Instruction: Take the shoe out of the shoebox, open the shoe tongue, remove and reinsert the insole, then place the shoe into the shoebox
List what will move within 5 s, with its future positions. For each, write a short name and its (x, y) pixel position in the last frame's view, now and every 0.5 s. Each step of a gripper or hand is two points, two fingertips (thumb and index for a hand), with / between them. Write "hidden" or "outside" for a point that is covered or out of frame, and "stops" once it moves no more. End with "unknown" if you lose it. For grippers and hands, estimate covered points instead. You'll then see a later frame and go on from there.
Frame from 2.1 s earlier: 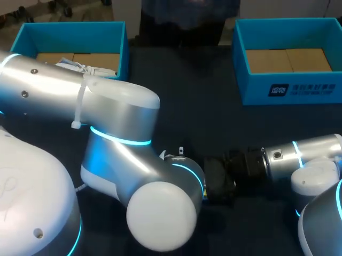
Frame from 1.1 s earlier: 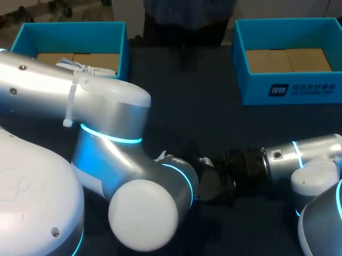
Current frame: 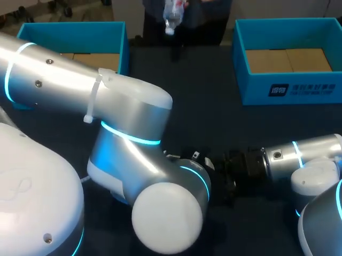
blue and black insole: hidden hidden hidden hidden hidden hidden hidden hidden hidden (171, 175) (178, 170)
clear plastic water bottle: (175, 7) (179, 5) hidden (172, 1) hidden hidden hidden hidden hidden hidden hidden
human hand on the right: (187, 2)/(185, 6) (197, 1)/(196, 5) (204, 0)/(202, 5) (202, 0)/(200, 6) (202, 1)/(200, 6) (203, 1)/(201, 6) (203, 1)/(201, 7) outside outside outside outside
robot's left gripper: (198, 162)/(196, 165) (193, 160)/(193, 161) (191, 155)/(191, 156) (188, 154)/(189, 155) (188, 154)/(188, 155) (191, 153)/(191, 154) (189, 153)/(190, 154) (189, 151)/(189, 152) (190, 152)/(190, 153) (188, 150)/(188, 150) (193, 150)/(193, 151)

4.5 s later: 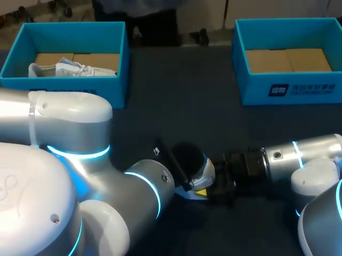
blue and black insole: (171, 175) (178, 170) (182, 168) (190, 172) (193, 175) stops
robot's left gripper: (188, 150)/(188, 150) (193, 150)/(193, 151) (196, 151)/(196, 152) (192, 149)/(199, 163) (191, 154)/(199, 173) (193, 155)/(200, 177) (195, 156)/(199, 177) (195, 160)/(197, 182) (199, 157)/(199, 189) (199, 156)/(196, 189) (199, 157)/(195, 179)

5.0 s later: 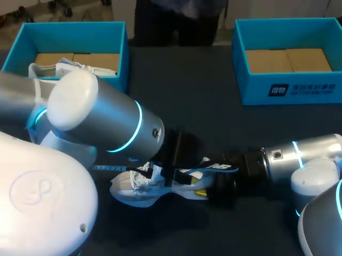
blue and black insole: (193, 174) (193, 174) (193, 174) (193, 174) (193, 174) (194, 173) (200, 163) (210, 147) (223, 129) (223, 116) (219, 108)
human hand on the left: outside (114, 3)/(111, 7) (100, 9)/(96, 14) (88, 12)/(85, 20) (85, 11)/(85, 20) (85, 11)/(85, 20) (85, 9)/(85, 19) outside outside outside outside
robot's left gripper: (199, 157)/(195, 179) (199, 158)/(196, 178) (199, 162)/(197, 181) (201, 165)/(201, 186) (201, 163)/(202, 183) (201, 171)/(202, 172) (206, 158)/(206, 159) (219, 141)/(219, 142) (234, 114)/(234, 115) (231, 107)/(231, 108) (224, 96)/(224, 97)

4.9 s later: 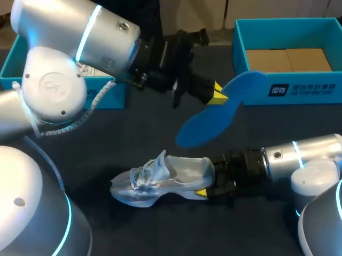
blue and black insole: (220, 110) (218, 98) (208, 90) (197, 83) (179, 78) (160, 77) stops
robot's left gripper: (225, 99)/(225, 100) (223, 85)/(223, 86) (219, 76)/(219, 77) (199, 72)/(199, 73) (176, 65)/(175, 66) (157, 62)/(156, 63) stops
robot's right gripper: (194, 192)/(193, 170) (194, 192)/(193, 170) (194, 192)/(193, 170) (194, 192)/(193, 170) (194, 192)/(193, 170) (194, 192)/(193, 170) (194, 192)/(193, 170) (199, 194)/(197, 169) (206, 190)/(205, 165) (208, 186)/(207, 159) (205, 183)/(204, 157)

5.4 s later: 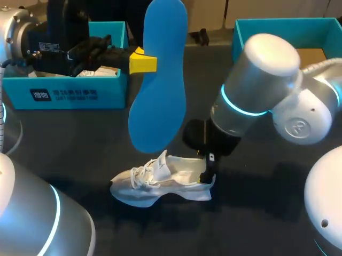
white sneaker: (163, 181) (163, 181) (163, 181) (163, 181) (163, 181) (163, 181) (160, 172) (162, 167) (168, 166) (174, 163) (179, 161)
clear plastic water bottle: hidden hidden hidden hidden hidden hidden (138, 0) (139, 0) (140, 0) (147, 1) (172, 5)
robot's right gripper: (201, 183)/(201, 157) (199, 183)/(200, 157) (190, 170)/(189, 143) (183, 170)/(183, 146) (183, 175)/(183, 155) (182, 169)/(182, 166) (180, 163)/(181, 162) (184, 161)/(185, 160) (189, 163)/(190, 162) (194, 167)/(196, 167) (195, 169)/(197, 169)

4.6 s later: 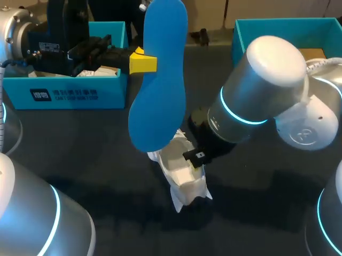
white sneaker: (176, 163) (180, 161) (183, 165) (183, 171) stops
blue and black insole: (159, 78) (159, 78) (159, 78) (159, 78) (159, 78) (159, 78) (159, 78) (159, 76) (159, 74) (170, 76) (178, 96)
clear plastic water bottle: (149, 1) (178, 6) (215, 17) (227, 22) hidden hidden hidden hidden (182, 50) stops
human hand on the left: outside (136, 4)/(133, 12) (191, 13)/(189, 21) outside outside outside outside outside outside outside outside
human hand on the right: outside (187, 6)/(190, 16) (214, 13)/(217, 25) (226, 16)/(230, 29) (215, 13)/(219, 25) (200, 10)/(204, 20) (185, 6)/(188, 14) (189, 11)/(192, 19) (192, 16)/(196, 23) outside outside
robot's left gripper: (156, 64)/(156, 65) (156, 64)/(156, 65) (156, 64)/(156, 65) (156, 64)/(156, 65) (156, 64)/(156, 65) (156, 64)/(156, 65) (156, 64)/(156, 65) (156, 65)/(156, 65) (154, 70)/(154, 71) (167, 73)/(167, 74) (172, 89)/(171, 91)
robot's right gripper: (194, 168)/(195, 167) (195, 170)/(196, 170) (198, 178)/(199, 178) (198, 183)/(199, 183) (185, 175)/(202, 178) (196, 160)/(217, 168) (206, 139)/(217, 151) (221, 133)/(225, 149) (221, 121)/(222, 141) stops

